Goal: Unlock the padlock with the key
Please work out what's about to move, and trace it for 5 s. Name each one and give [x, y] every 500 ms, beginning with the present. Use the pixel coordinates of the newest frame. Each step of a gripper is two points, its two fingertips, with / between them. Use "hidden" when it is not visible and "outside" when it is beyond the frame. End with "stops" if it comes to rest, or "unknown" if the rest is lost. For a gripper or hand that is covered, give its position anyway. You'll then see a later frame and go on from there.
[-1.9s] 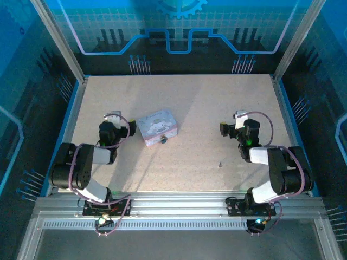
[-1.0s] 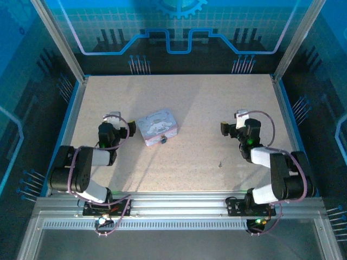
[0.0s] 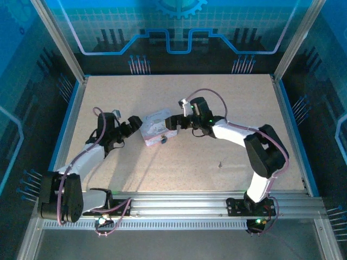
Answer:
blue and pink tin box: [157, 127] [162, 127] [170, 127] [185, 127] stops
small blue padlock: [163, 140] [166, 141] [171, 142] [182, 140] stops
robot's left gripper: [128, 132]/[140, 122] [140, 133]/[151, 124] [153, 129]/[165, 121] [169, 122]/[182, 116] [161, 119]/[175, 113] [166, 136]/[180, 133] [167, 135]/[181, 131] stops
robot's right gripper: [166, 122]/[179, 119] [162, 125]/[175, 123] [176, 129]/[188, 129] [189, 132]/[203, 133] [207, 135]/[223, 137] [217, 161]/[229, 162] [218, 166]/[225, 167] [219, 167]/[223, 167] [220, 167]/[223, 168] [220, 165]/[220, 165] [221, 156]/[221, 156]

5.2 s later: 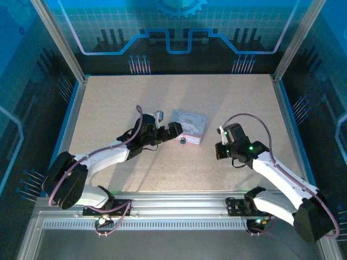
robot's left gripper: [169, 134]/[182, 129] [183, 129]/[189, 125] [193, 130]/[198, 127] [197, 129]/[198, 129] [197, 130]/[197, 130] [195, 126]/[195, 126] [195, 126]/[195, 126] [195, 125]/[195, 125] [194, 125]/[194, 125] [182, 125]/[191, 126] [172, 138]/[184, 139]
robot's right gripper: [218, 148]/[218, 148] [205, 135]/[205, 135] [200, 138]/[200, 138] [199, 137]/[199, 137] [198, 138]/[201, 135] [199, 133]/[202, 130] [193, 135]/[195, 133] [194, 133]/[194, 133] stops

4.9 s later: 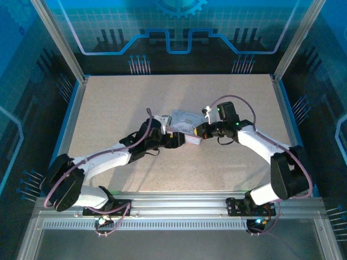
small metal key: [194, 129] [192, 129] [192, 127] [192, 127] [192, 127] [192, 127] [192, 127] [192, 127] [191, 127] [191, 127] [194, 138]
robot's left gripper: [172, 136]/[184, 137] [172, 142]/[185, 144] [174, 142]/[186, 145] [176, 141]/[187, 144] [179, 140]/[187, 141] [183, 140]/[189, 141] [185, 141]/[189, 141] [185, 140]/[189, 140] [185, 140]/[188, 139] stops
robot's right gripper: [196, 131]/[196, 131] [193, 131]/[193, 131] [194, 130]/[194, 130] [194, 130]/[194, 130] [194, 129]/[194, 129] [193, 129]/[193, 129] [193, 129]/[193, 129] [192, 129]/[192, 129] [192, 129]/[192, 129] [192, 128]/[193, 128] [199, 144]/[200, 144]

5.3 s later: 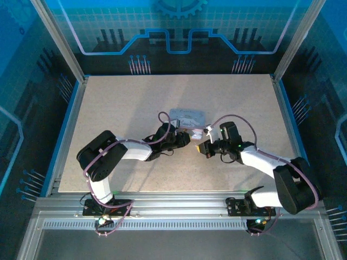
small metal key: [196, 145] [194, 144] [192, 145] [192, 144] [192, 142] [191, 141] [190, 140] stops
robot's right gripper: [198, 147]/[198, 147] [196, 145]/[196, 145] [194, 146]/[195, 146] [194, 145]/[194, 145] [194, 144]/[194, 144] [193, 143]/[194, 143] [193, 142]/[193, 142] [192, 142]/[192, 142] [191, 142]/[192, 142] [191, 147]/[191, 147] [191, 145]/[191, 145]

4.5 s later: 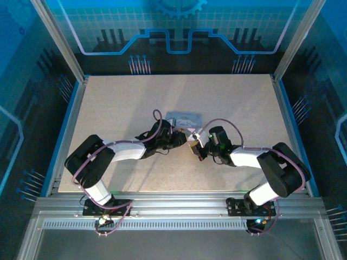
small metal key: [187, 141] [187, 140] [187, 140] [187, 140] [187, 140] [187, 140] [187, 140] [187, 140] [188, 142] [190, 145] [192, 148]
robot's left gripper: [183, 139]/[186, 139] [183, 140]/[185, 139] [183, 139]/[185, 139] [183, 140]/[185, 139] [183, 140]/[185, 139] [183, 140]/[185, 139] [183, 140]/[186, 139] [183, 140]/[185, 139] [184, 141]/[187, 140] [187, 143]/[190, 142] [188, 145]/[195, 143]

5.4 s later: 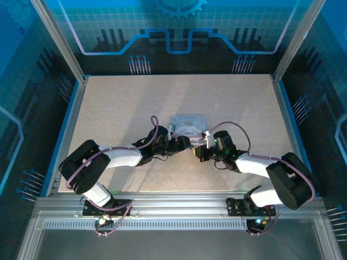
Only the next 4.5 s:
robot's left gripper: [182, 147]/[191, 143] [182, 148]/[188, 143] [184, 151]/[189, 145] [185, 151]/[188, 145] [186, 148]/[188, 145] [187, 147]/[187, 146] [186, 146]/[187, 145] [185, 142]/[186, 142] [186, 140]/[187, 140] [187, 140]/[187, 139]
robot's right gripper: [194, 150]/[194, 150] [193, 151]/[194, 151] [192, 152]/[192, 152] [191, 152]/[191, 152] [189, 151]/[189, 151] [191, 149]/[194, 151] [195, 141]/[205, 137] [193, 154]/[200, 140] [191, 154]/[194, 142] [190, 147]/[193, 140]

